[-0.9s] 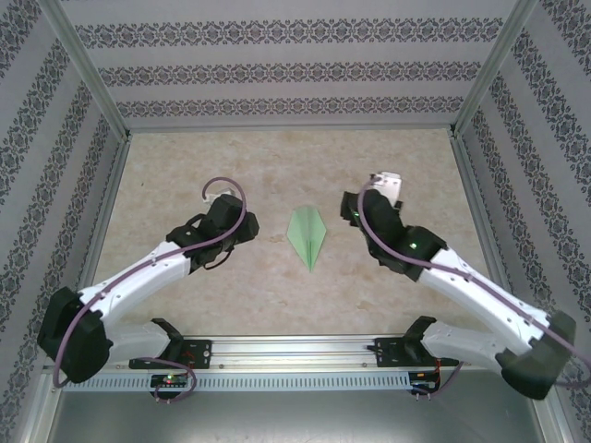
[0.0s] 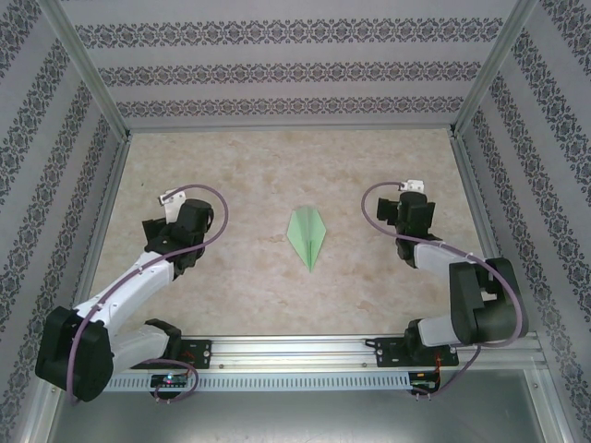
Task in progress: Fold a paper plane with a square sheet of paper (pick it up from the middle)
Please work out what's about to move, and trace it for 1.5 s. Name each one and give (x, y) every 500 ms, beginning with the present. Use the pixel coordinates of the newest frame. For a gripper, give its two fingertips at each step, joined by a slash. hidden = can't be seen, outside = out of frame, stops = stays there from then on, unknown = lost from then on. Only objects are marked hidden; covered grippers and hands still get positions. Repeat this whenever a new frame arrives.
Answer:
robot's left gripper: (153, 221)/(188, 212) (154, 219)/(188, 211) (167, 208)/(200, 205) (170, 205)/(202, 203)

